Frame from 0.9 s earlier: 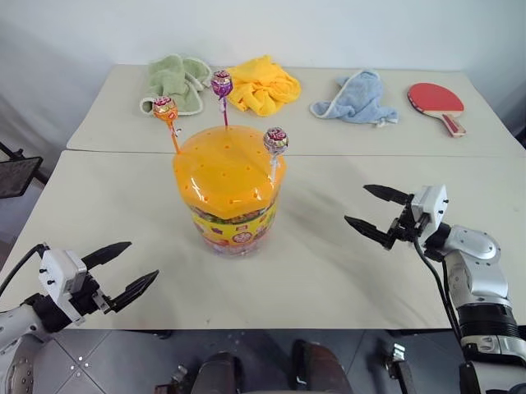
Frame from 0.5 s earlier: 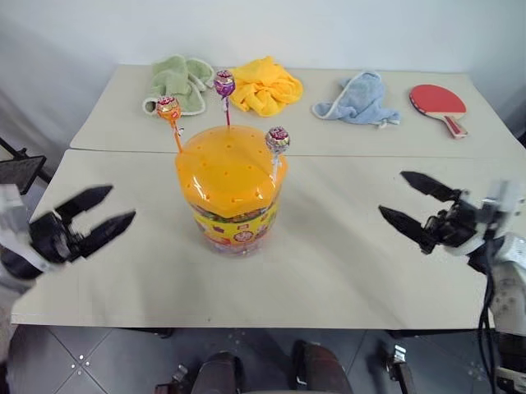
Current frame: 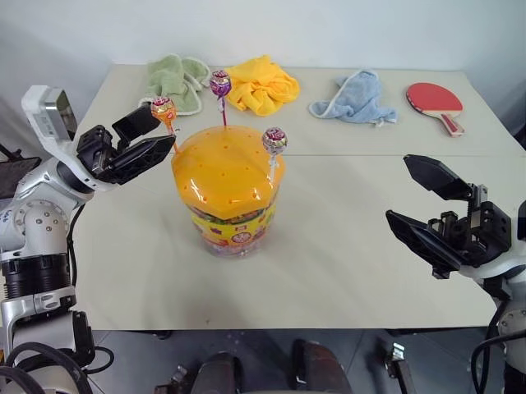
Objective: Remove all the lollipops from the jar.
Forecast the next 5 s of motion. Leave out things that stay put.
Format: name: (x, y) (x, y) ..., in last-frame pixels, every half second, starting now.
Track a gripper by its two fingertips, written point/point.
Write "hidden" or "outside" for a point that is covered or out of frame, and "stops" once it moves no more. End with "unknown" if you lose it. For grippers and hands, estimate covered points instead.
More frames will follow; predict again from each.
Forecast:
orange lollipop: (168, 119) (171, 116) (130, 186) (90, 256) (91, 264) (98, 259) hidden hidden hidden hidden (91, 263)
purple lollipop: (224, 94) (224, 94) (222, 94) (221, 94) (224, 94) (222, 94) (222, 93) (199, 55) (151, 54) (151, 141) (150, 227)
multicoloured lollipop with white stick: (275, 150) (279, 154) (283, 152) (287, 150) stops
left gripper: (156, 105)/(176, 137) (180, 131)/(187, 135) (136, 197)/(141, 200) (92, 263)/(96, 266) (110, 185)/(119, 210) (172, 104)/(184, 140) (222, 100)/(229, 117) (204, 71)/(209, 76) (150, 57)/(156, 64) (126, 109)/(138, 125) (102, 160)/(120, 186)
right gripper: (404, 158)/(386, 212) (400, 164)/(383, 221) (377, 178)/(367, 236) (353, 193)/(352, 252) (386, 165)/(377, 222) (423, 121)/(402, 177) (431, 110)/(404, 164) (435, 121)/(409, 177) (414, 132)/(394, 191) (371, 143)/(357, 198) (328, 154)/(320, 204)

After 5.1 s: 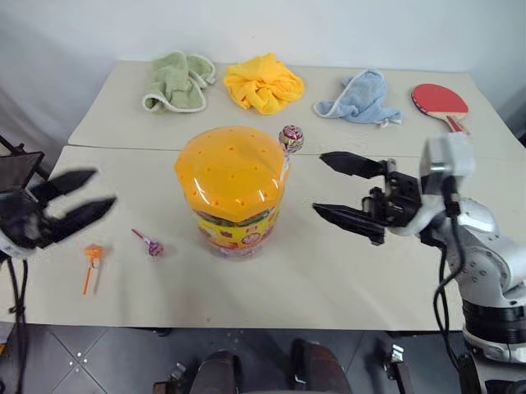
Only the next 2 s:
orange lollipop: (91, 263) (88, 266) (85, 268) (83, 271) (81, 274)
purple lollipop: (150, 245) (147, 247) (145, 248) (142, 250) (140, 252)
multicoloured lollipop with white stick: (289, 148) (285, 148) (327, 169) (397, 204) (450, 233)
left gripper: (97, 171)/(117, 198) (143, 136)/(154, 178) (154, 148)/(160, 195) (159, 183)/(161, 234) (161, 212)/(160, 264)
right gripper: (320, 156)/(312, 205) (283, 149)/(275, 187) (315, 176)/(310, 197) (392, 207)/(388, 223) (461, 227)/(448, 245)

